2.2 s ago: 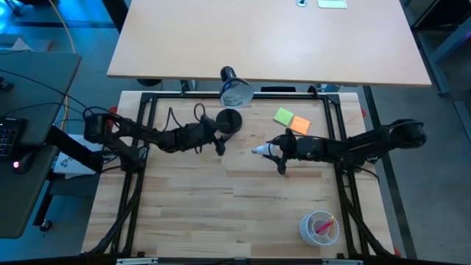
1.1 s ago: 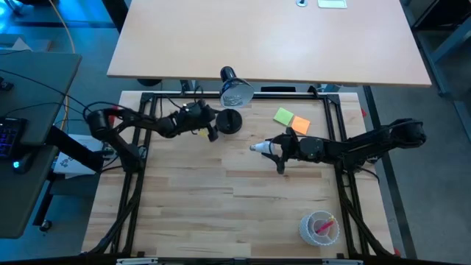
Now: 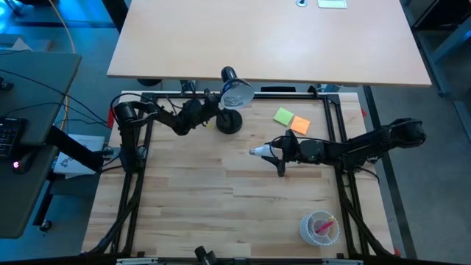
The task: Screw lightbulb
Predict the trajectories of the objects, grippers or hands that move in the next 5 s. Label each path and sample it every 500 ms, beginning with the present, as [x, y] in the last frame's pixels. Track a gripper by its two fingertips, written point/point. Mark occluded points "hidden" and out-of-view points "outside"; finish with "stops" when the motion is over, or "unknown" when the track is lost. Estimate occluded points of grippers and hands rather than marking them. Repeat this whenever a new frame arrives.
black desk lamp: [233, 101] [226, 116] [219, 132] [219, 146] [219, 147] [227, 153] [233, 156] [233, 156] [233, 156] [234, 157] [235, 161]
white lightbulb: [265, 152] [261, 153] [258, 154] [259, 157] [259, 160] [260, 163] [264, 174] [266, 179] [265, 176] [264, 176] [264, 169]
robot's left gripper: [232, 96]/[237, 103] [233, 109]/[233, 110] [216, 126]/[219, 128] [219, 141]/[222, 146] [215, 144]/[220, 154] [210, 157]/[216, 163] [218, 167]/[223, 175] [213, 146]/[216, 155] [217, 128]/[217, 140] [217, 130]/[212, 142] [226, 131]/[220, 145]
robot's right gripper: [261, 156]/[264, 145] [258, 165]/[260, 152] [256, 156]/[262, 142] [256, 163]/[262, 148] [257, 166]/[261, 151] [257, 169]/[261, 154] [262, 179]/[264, 164] [268, 187]/[271, 171] [261, 183]/[268, 167] [260, 183]/[266, 168] [258, 178]/[264, 163]

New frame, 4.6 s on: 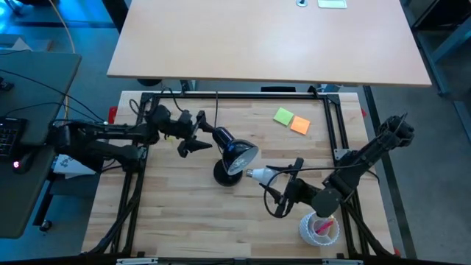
black desk lamp: [234, 157] [236, 162] [236, 165] [231, 163] [227, 160] [229, 154] [229, 144] [230, 140] [232, 140] [232, 140] [233, 136]
white lightbulb: [263, 176] [264, 167] [264, 160] [262, 163] [259, 165] [257, 166] [259, 166] [260, 165] [262, 163] [259, 154] [249, 155]
robot's left gripper: [219, 132]/[213, 145] [227, 130]/[220, 144] [228, 148]/[220, 162] [227, 145]/[221, 161] [224, 141]/[218, 154] [229, 130]/[222, 141] [226, 124]/[221, 136] [209, 113]/[208, 127] [212, 118]/[210, 134] [211, 118]/[214, 132] [211, 107]/[217, 120]
robot's right gripper: [260, 182]/[266, 167] [258, 177]/[264, 162] [262, 166]/[269, 151] [258, 171]/[263, 156] [258, 173]/[262, 158] [254, 174]/[259, 158] [258, 173]/[264, 158] [257, 172]/[263, 157] [258, 171]/[263, 157] [257, 160]/[264, 146] [244, 159]/[250, 145]

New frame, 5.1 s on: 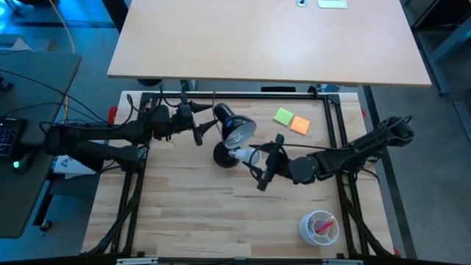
black desk lamp: [233, 135] [233, 134] [233, 134] [233, 140] [233, 145] [234, 146] [234, 145] [235, 144] [235, 144] [235, 145] [240, 149]
white lightbulb: [247, 155] [257, 158] [259, 161] [259, 163] [259, 164] [259, 162] [259, 160] [257, 157] [251, 149] [247, 143] [245, 144]
robot's left gripper: [212, 106]/[218, 119] [212, 106]/[214, 119] [228, 123]/[229, 136] [231, 125]/[233, 133] [233, 134]/[234, 136] [229, 137]/[230, 140] [222, 135]/[228, 146] [203, 129]/[210, 141] [212, 119]/[215, 131] [216, 115]/[215, 127] [222, 124]/[220, 136]
robot's right gripper: [243, 161]/[249, 147] [254, 165]/[261, 150] [256, 169]/[263, 154] [257, 170]/[263, 155] [257, 171]/[263, 156] [256, 169]/[263, 154] [256, 168]/[263, 153] [252, 162]/[260, 148] [245, 153]/[253, 139] [243, 149]/[252, 136] [242, 142]/[250, 129]

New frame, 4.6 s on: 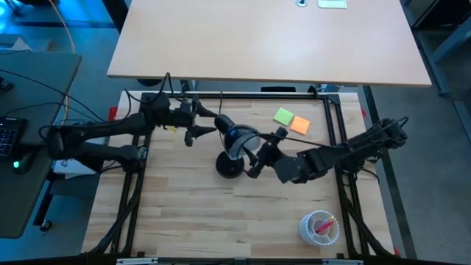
black desk lamp: [235, 145] [241, 149] [244, 152] [242, 153] [247, 154] [248, 153] [248, 153] [248, 154] stops
robot's left gripper: [218, 117]/[217, 129] [223, 126]/[220, 138] [225, 129]/[223, 142] [225, 134]/[224, 148] [225, 134]/[225, 148] [225, 134]/[225, 148] [225, 131]/[224, 145] [227, 136]/[225, 149] [228, 138]/[226, 151] stops
robot's right gripper: [243, 146]/[252, 133] [242, 142]/[251, 130] [242, 146]/[251, 134] [241, 147]/[251, 136] [240, 140]/[250, 131] [240, 139]/[249, 132] [240, 140]/[249, 132] [240, 140]/[249, 133] [241, 140]/[248, 141] [242, 141]/[247, 148] [244, 142]/[249, 148]

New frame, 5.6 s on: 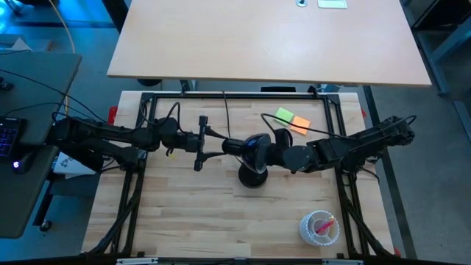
black desk lamp: [250, 158] [253, 155] [255, 152] [258, 153] [259, 154] [259, 154] [259, 154] [259, 154] [259, 154] [261, 158] [258, 163]
white lightbulb: hidden hidden hidden [262, 145] [263, 146] [263, 146] [263, 146] [263, 146] [263, 146] [266, 149] [261, 158]
robot's left gripper: [228, 140]/[226, 154] [228, 140]/[226, 153] [228, 140]/[226, 153] [228, 141]/[226, 154] [229, 141]/[227, 155] [236, 145]/[234, 157] [246, 149]/[249, 159] [254, 141]/[259, 151] [253, 143]/[257, 150] [258, 151]/[258, 153] [254, 158]/[255, 161]
robot's right gripper: [243, 148]/[250, 148] [242, 149]/[250, 146] [253, 143]/[262, 138] [263, 142]/[272, 136] [267, 148]/[277, 140] [276, 181]/[279, 160] [280, 184]/[283, 164] [281, 180]/[287, 161] [281, 185]/[286, 165] [281, 192]/[285, 173] [276, 188]/[278, 175]

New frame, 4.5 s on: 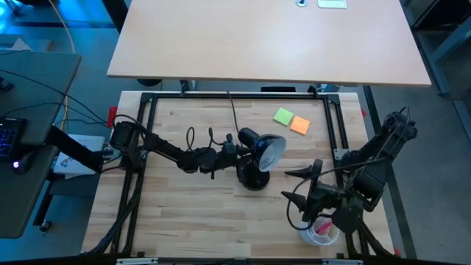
white lightbulb: [266, 149] [261, 158] [261, 159] [261, 159] [261, 158] [260, 157] [259, 156] [260, 158] [262, 158] [263, 158] [262, 154]
robot's left gripper: [258, 151]/[258, 153] [254, 158]/[255, 161] [247, 159]/[247, 170] [233, 141]/[236, 153] [235, 136]/[238, 146] [237, 139]/[240, 149] [238, 140]/[241, 150] [238, 142]/[241, 152] stops
robot's right gripper: [281, 192]/[285, 173] [276, 188]/[278, 175] [272, 187]/[275, 173] [270, 183]/[274, 170] [265, 174]/[265, 167] [262, 161]/[261, 154] [256, 162]/[262, 148] [254, 164]/[263, 150] [266, 173]/[268, 163] [265, 167]/[264, 160] [261, 166]/[265, 152]

